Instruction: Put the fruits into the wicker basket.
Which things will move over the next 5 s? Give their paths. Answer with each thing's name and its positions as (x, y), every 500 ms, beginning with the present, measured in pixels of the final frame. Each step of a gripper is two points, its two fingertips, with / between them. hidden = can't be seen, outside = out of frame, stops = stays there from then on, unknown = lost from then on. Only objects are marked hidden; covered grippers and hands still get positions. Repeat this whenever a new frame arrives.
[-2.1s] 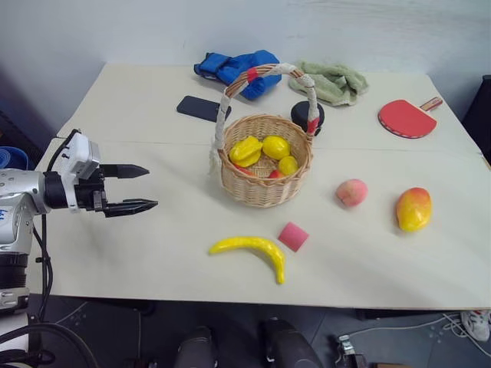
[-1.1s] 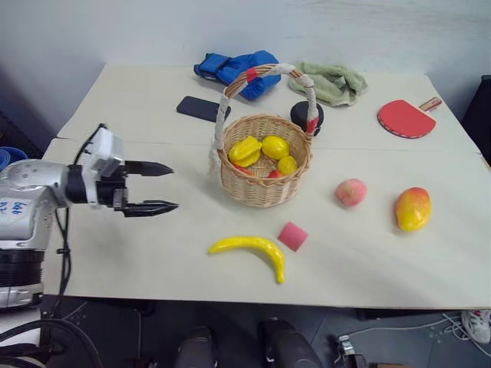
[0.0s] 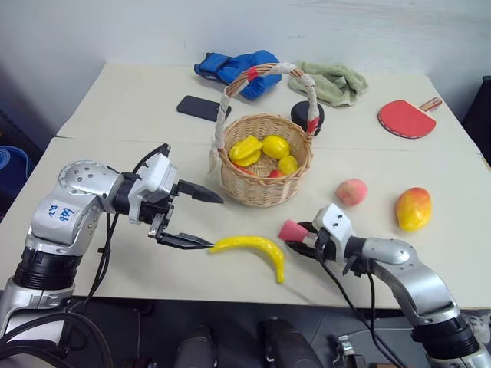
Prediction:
pink foam cylinder: (293, 233) (407, 222) (464, 258) (466, 265) (468, 269) (468, 268) (470, 270) (469, 269) (467, 267) (466, 265) hidden
yellow banana: (256, 248) (259, 248) (254, 248) (257, 248) (257, 250) (261, 222) (279, 162) (281, 136) (267, 151) (256, 163) (252, 163)
pink peach: (351, 192) (356, 194) (348, 191) (352, 193) (356, 194) (355, 194) (357, 194) (356, 194) (354, 193) (353, 192) (332, 177)
left gripper: (224, 202)/(215, 245) (247, 193)/(239, 237) (259, 195)/(252, 239) (255, 215)/(246, 253) (255, 229)/(246, 252) (251, 209)/(250, 221) (262, 157)/(266, 170) (267, 147)/(265, 155) (257, 162)/(253, 189) (249, 174)/(242, 216) (241, 156)/(238, 197)
right gripper: (295, 224)/(284, 241) (404, 215)/(393, 226) (460, 250)/(448, 258) (439, 205)/(415, 233) (379, 193)/(362, 237) (369, 180)/(350, 223) (365, 176)/(345, 219) (364, 172)/(342, 211) (372, 171)/(346, 197) (372, 175)/(345, 189) (334, 167)/(313, 183)

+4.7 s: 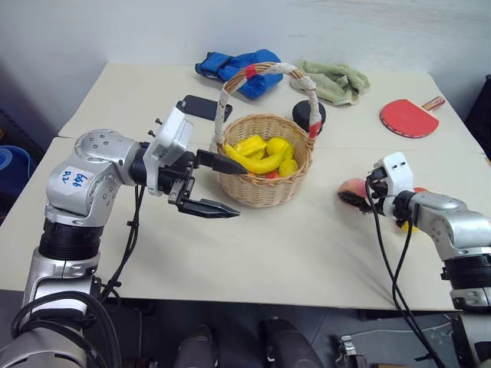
yellow banana: (256, 163) (250, 163) (248, 161) (249, 160) (249, 160) (247, 160) (245, 160) (243, 160) (244, 159) (242, 159) (250, 149)
pink peach: (354, 192) (317, 166) (278, 159) (270, 158) (273, 157) (272, 157) (271, 157) (269, 157) (270, 155) (269, 154) (276, 152)
red and yellow mango: (414, 209) (407, 206) (409, 205) (412, 205) (410, 204) (379, 193) (305, 169) (251, 149) (247, 153) (245, 155) (255, 144)
wicker basket: (265, 153) (258, 153) (257, 151) (260, 150) (259, 150) (256, 150) (254, 150) (251, 150) (253, 149) (251, 149) (262, 145)
left gripper: (248, 172)/(241, 214) (236, 145)/(235, 186) (234, 134)/(237, 174) (256, 137)/(257, 180) (279, 140)/(278, 186) (272, 138)/(273, 182) (243, 130)/(249, 171) (232, 126)/(241, 165) (235, 123)/(244, 162) (245, 118)/(253, 159) (254, 117)/(262, 159)
right gripper: (359, 183)/(338, 194) (318, 156)/(297, 176) (279, 139)/(258, 159) (373, 155)/(341, 163) (433, 184)/(406, 181) (389, 184)/(367, 180) (307, 158)/(285, 165) (252, 132)/(228, 143) (282, 126)/(256, 144) (296, 115)/(275, 123) (308, 112)/(302, 119)

